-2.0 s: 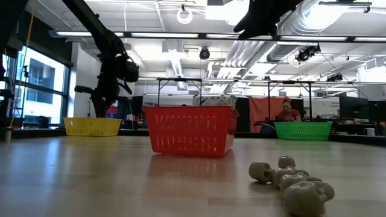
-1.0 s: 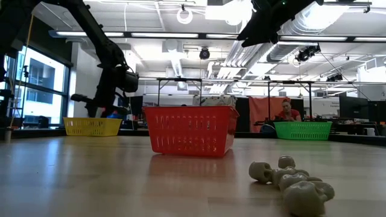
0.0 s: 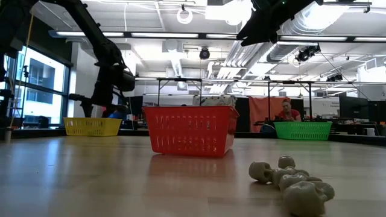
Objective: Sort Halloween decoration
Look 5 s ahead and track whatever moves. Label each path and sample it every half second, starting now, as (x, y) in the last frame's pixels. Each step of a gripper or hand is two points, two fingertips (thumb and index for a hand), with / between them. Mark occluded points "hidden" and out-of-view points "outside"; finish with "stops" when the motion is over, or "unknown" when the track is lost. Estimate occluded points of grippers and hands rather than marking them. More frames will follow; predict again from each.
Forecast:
robot's left gripper: (89, 125)/(99, 127) (128, 78)/(136, 76) (179, 18)/(179, 8) outside outside (168, 3)/outside (175, 81)/(179, 78) (183, 125)/(187, 123) (181, 137)/(184, 137) (184, 137)/(185, 137) (185, 136)/(185, 136)
robot's right gripper: (237, 39)/(241, 45) (233, 33)/(237, 40) (229, 23)/(233, 32) outside outside outside outside outside/(218, 6) outside/(220, 9) stops

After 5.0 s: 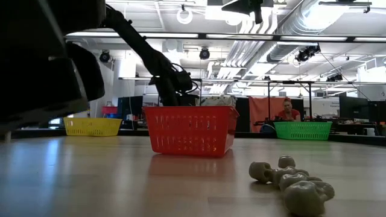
robot's left gripper: (185, 136)/(185, 136) (189, 111)/(189, 111) (188, 43)/(188, 43) outside outside (168, 11)/(168, 11) (116, 83)/(116, 83) (96, 119)/(96, 119) (100, 123)/(101, 123) (93, 121)/(101, 122) (118, 86)/(125, 84)
robot's right gripper: outside/(221, 9) outside/(221, 9) outside outside outside outside outside outside/(204, 1) outside/(204, 2) outside/(204, 2) outside

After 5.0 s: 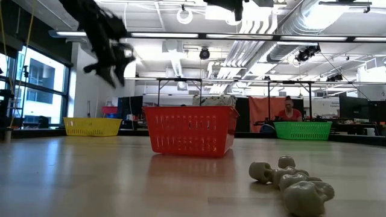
robot's left gripper: (118, 86)/(125, 84) outside outside outside outside outside stops
robot's right gripper: outside outside outside outside outside outside/(284, 34) (334, 103)/(277, 112) (338, 150)/(274, 148) (325, 177)/(264, 166) (324, 186)/(278, 178) (308, 186)/(283, 180)

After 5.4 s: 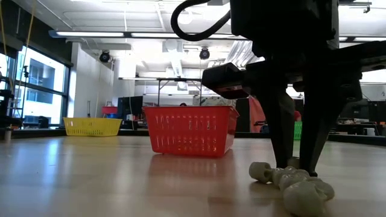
small grey toy skull: (294, 165) (294, 165) (280, 125) hidden hidden hidden hidden hidden hidden hidden hidden
hand on the left: outside outside outside (372, 101)/(379, 104) (346, 96)/(352, 100) outside (232, 90)/(230, 93) (200, 88)/(197, 92) (162, 87)/(160, 91) (145, 86)/(150, 89) (109, 85)/(107, 88)
robot's left gripper: outside outside outside outside outside outside outside outside outside outside (172, 9)/(175, 3)
robot's right gripper: (300, 185)/(289, 182) (299, 179)/(289, 177) (285, 147)/(276, 146) (279, 55)/(273, 57) (240, 12)/(238, 13) outside outside outside outside (240, 6)/(240, 8) (264, 61)/(265, 61)

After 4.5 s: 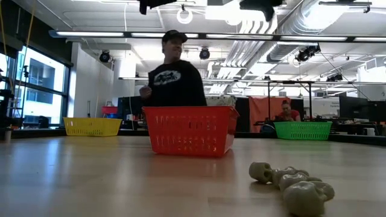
hand on the left: (145, 86)/(150, 89) (109, 85)/(107, 88) (90, 79)/(95, 85) (93, 84)/(98, 88) (108, 85)/(113, 89) (105, 84)/(106, 89) (80, 89)/(77, 93) (43, 96)/(38, 100) outside outside outside
robot's left gripper: outside (172, 9)/(175, 3) (170, 10)/(173, 4) (169, 10)/(172, 3) (169, 9)/(172, 3) (169, 10)/(172, 4) (170, 15)/(173, 10) (172, 12)/(174, 5) (177, 24)/(180, 17) (177, 93)/(182, 89) (177, 122)/(182, 120)
robot's right gripper: (240, 6)/(240, 8) (264, 61)/(265, 61) (279, 112)/(281, 112) (288, 129)/(290, 128) (285, 129)/(291, 129) (271, 102)/(279, 104) (229, 24)/(230, 31) (219, 7)/(218, 13) (219, 9)/(218, 14) (219, 9)/(218, 14) (219, 13)/(219, 19)

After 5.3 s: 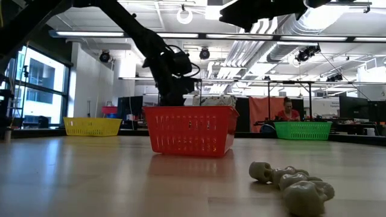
robot's left gripper: (180, 123)/(183, 123) (177, 138)/(180, 138) (180, 139)/(180, 139) (178, 136)/(178, 136) (178, 128)/(178, 128) (177, 128)/(178, 128) (178, 128)/(176, 129) (174, 133)/(173, 134) (175, 140)/(173, 140) (174, 141)/(174, 141) (176, 137)/(176, 137)

